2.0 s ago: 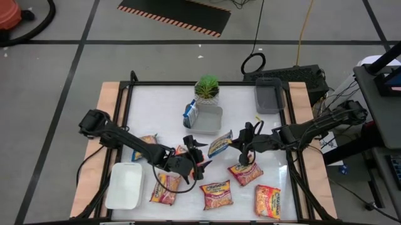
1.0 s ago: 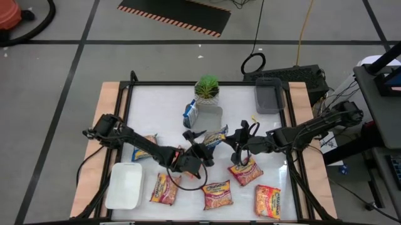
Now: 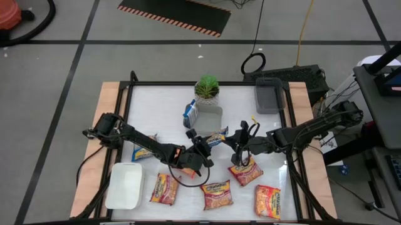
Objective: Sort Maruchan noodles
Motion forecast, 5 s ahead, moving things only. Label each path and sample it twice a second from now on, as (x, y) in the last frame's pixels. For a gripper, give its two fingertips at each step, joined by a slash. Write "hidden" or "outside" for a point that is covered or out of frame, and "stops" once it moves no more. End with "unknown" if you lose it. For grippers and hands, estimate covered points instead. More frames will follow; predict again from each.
blue Maruchan noodle packet: (216, 138) (216, 139) (219, 144) (223, 153) (225, 160) (223, 162) (223, 158) (223, 157) (224, 158) stops
robot's left gripper: (212, 136)/(214, 141) (212, 137)/(215, 143) (216, 144)/(219, 150) (221, 151)/(222, 157) (224, 156)/(225, 163) (221, 160)/(223, 168) (221, 152)/(223, 160) (222, 155)/(224, 162) stops
robot's right gripper: (221, 140)/(221, 139) (224, 145)/(225, 138) (234, 154)/(234, 142) (233, 159)/(232, 144) (231, 161)/(230, 148) (235, 170)/(231, 155) (227, 164)/(225, 150) (226, 164)/(224, 150) (226, 167)/(223, 155) (226, 166)/(223, 155) (225, 164)/(223, 157)

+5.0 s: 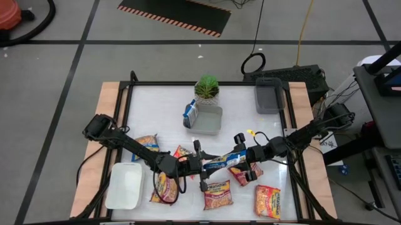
blue Maruchan noodle packet: (224, 161) (224, 161) (223, 157) (219, 157) (216, 159) (217, 161) (217, 160) stops
robot's left gripper: (224, 157)/(225, 165) (224, 158)/(225, 165) (213, 150)/(216, 164) (209, 148)/(212, 161) (209, 150)/(211, 162) (209, 152)/(212, 164) (215, 152)/(217, 164) (213, 151)/(215, 163) (215, 159)/(216, 170) (217, 154)/(218, 164) (217, 155)/(218, 161)
robot's right gripper: (225, 164)/(223, 157) (225, 164)/(223, 157) (224, 160)/(223, 153) (219, 158)/(219, 152) (219, 160)/(219, 154) (223, 164)/(222, 158) stops

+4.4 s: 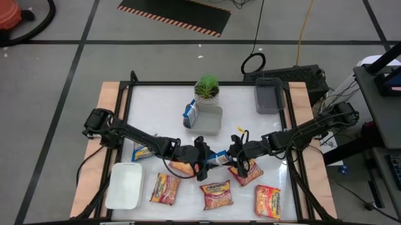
blue Maruchan noodle packet: (217, 159) (218, 158) (218, 157) (216, 142) (211, 116) (207, 102) (204, 105) (201, 108) (200, 111) (198, 113) (198, 115)
robot's left gripper: (217, 155)/(218, 166) (217, 156)/(218, 161) (217, 155)/(218, 161) (217, 140)/(219, 145) (216, 111)/(220, 116) (200, 102)/(205, 105) (200, 107)/(205, 109) (199, 112)/(204, 114) (199, 113)/(203, 115) (196, 116)/(201, 118) (190, 114)/(199, 117)
robot's right gripper: (222, 164)/(221, 157) (222, 163)/(221, 156) (228, 160)/(227, 148) (248, 148)/(248, 137) stops

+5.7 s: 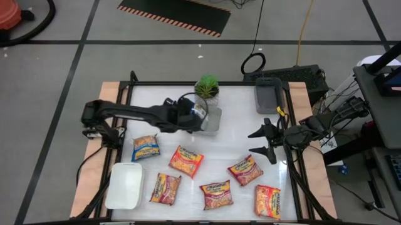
blue Maruchan noodle packet: (145, 148) (145, 148) (145, 148) (145, 148) (147, 148) (156, 148) hidden (157, 154) stops
robot's left gripper: (184, 105)/(194, 111) (174, 127)/(182, 136) (158, 144)/(165, 152) (153, 138)/(162, 143) (150, 139)/(158, 143) (162, 138)/(170, 143) (173, 152)/(176, 161) (177, 144)/(180, 154) (178, 144)/(181, 154) (178, 143)/(182, 152) (171, 140)/(176, 149)
robot's right gripper: (249, 150)/(249, 138) (248, 151)/(248, 139) (244, 152)/(243, 140) (238, 151)/(238, 139) stops

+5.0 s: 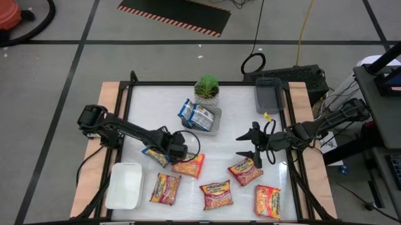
blue Maruchan noodle packet: (157, 154) (149, 153) (147, 154) (147, 154) (147, 154) (146, 154) (145, 155) (143, 155) (150, 154) (165, 149) (177, 145)
robot's left gripper: (171, 140)/(176, 149) (161, 139)/(166, 148) (163, 141)/(167, 150) (165, 143)/(169, 152) (165, 145)/(168, 151) (162, 146)/(164, 152) (160, 145)/(164, 152) (161, 149)/(162, 152) (167, 145)/(167, 145) (178, 146)/(178, 146) (183, 136)/(183, 136)
robot's right gripper: (236, 152)/(236, 140) (236, 152)/(236, 140) (236, 152)/(236, 140) (236, 152)/(236, 140) (236, 152)/(236, 140) (236, 152)/(236, 140) (236, 152)/(236, 140) (236, 152)/(237, 140) (236, 149)/(236, 137) (223, 160)/(222, 146) (206, 160)/(206, 146)

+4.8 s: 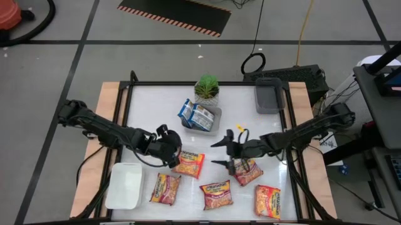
blue Maruchan noodle packet: (174, 146) (182, 142) (189, 151) (193, 151) (196, 142) (200, 145) (200, 146) (201, 145) stops
robot's left gripper: (182, 144)/(182, 144) (187, 133)/(187, 133) (193, 145)/(193, 145) (195, 143)/(195, 143) (200, 134)/(200, 134) (203, 136)/(203, 136) (201, 141)/(201, 141) stops
robot's right gripper: (211, 161)/(211, 147) (204, 156)/(207, 141) (205, 160)/(207, 146) (205, 162)/(207, 147) (206, 161)/(211, 148) (202, 156)/(207, 147) (199, 154)/(205, 144) (202, 150)/(208, 141) (200, 152)/(206, 144) (202, 149)/(208, 142) (204, 148)/(207, 144)

